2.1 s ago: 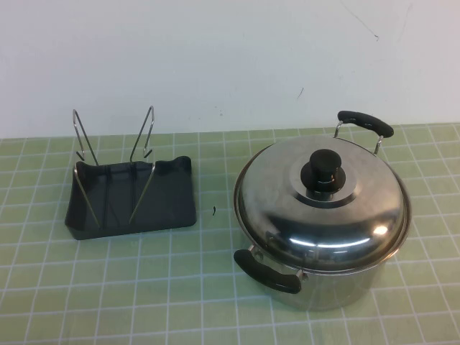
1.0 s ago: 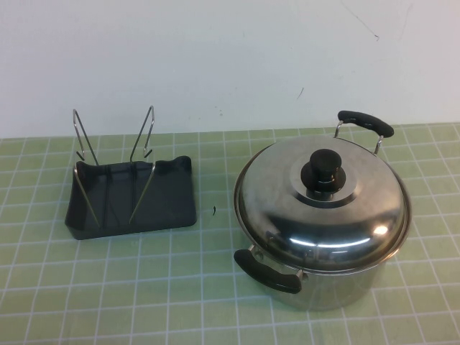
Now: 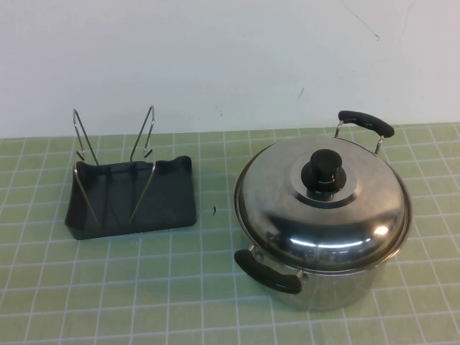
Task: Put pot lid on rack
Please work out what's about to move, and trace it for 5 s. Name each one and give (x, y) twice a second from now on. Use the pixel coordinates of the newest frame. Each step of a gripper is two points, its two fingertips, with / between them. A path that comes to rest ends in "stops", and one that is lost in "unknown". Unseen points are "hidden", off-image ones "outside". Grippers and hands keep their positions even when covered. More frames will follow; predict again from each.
steel pot lid with black knob: (322, 201) (322, 201) (322, 201) (322, 201) (322, 201) (321, 198) (307, 120) (173, 196) (106, 246) (102, 187) (98, 129)
robot's left gripper: outside outside outside (28, 208)/(28, 208) (34, 212)/(34, 212) (39, 215)/(40, 215) (80, 239)/(56, 222) (95, 249)/(64, 236) (109, 278)/(102, 280) (112, 265)/(111, 266) (69, 112)/(76, 111)
robot's right gripper: outside outside outside (340, 147)/(344, 141) (298, 181)/(328, 146) (296, 168)/(311, 149) (296, 90)/(314, 56) (152, 188)/(165, 132) (117, 229)/(126, 172) (99, 245)/(118, 113) (194, 121)/(199, 89)

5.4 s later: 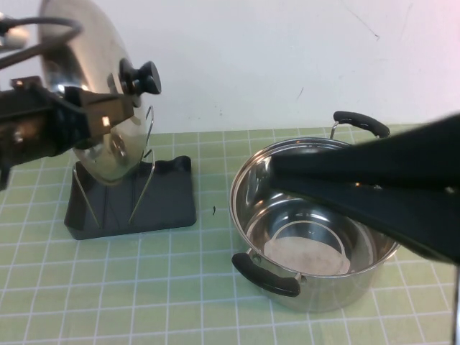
steel pot lid with black knob: (96, 86) (109, 116) (115, 138) (116, 145) stops
robot's left gripper: (129, 99)/(135, 99) (139, 131)/(145, 132) (147, 151)/(154, 153) (111, 128)/(142, 135) (1, 24)/(16, 27) outside outside (74, 290)/(74, 290) (87, 305)/(88, 305) (79, 305)/(79, 305) outside
robot's right gripper: (290, 188)/(290, 187) (313, 220)/(313, 220) (314, 215)/(314, 215) (314, 215)/(314, 215) (351, 94)/(351, 94) outside outside outside outside stops

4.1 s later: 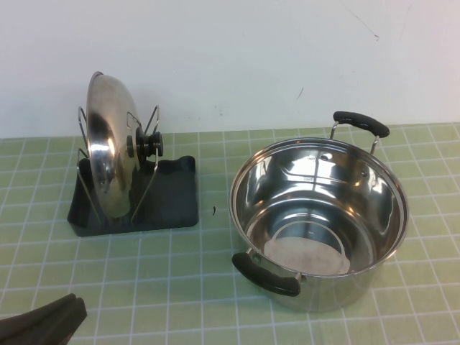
robot's left gripper: (88, 306)/(88, 306) (41, 298)/(41, 298) outside outside stops

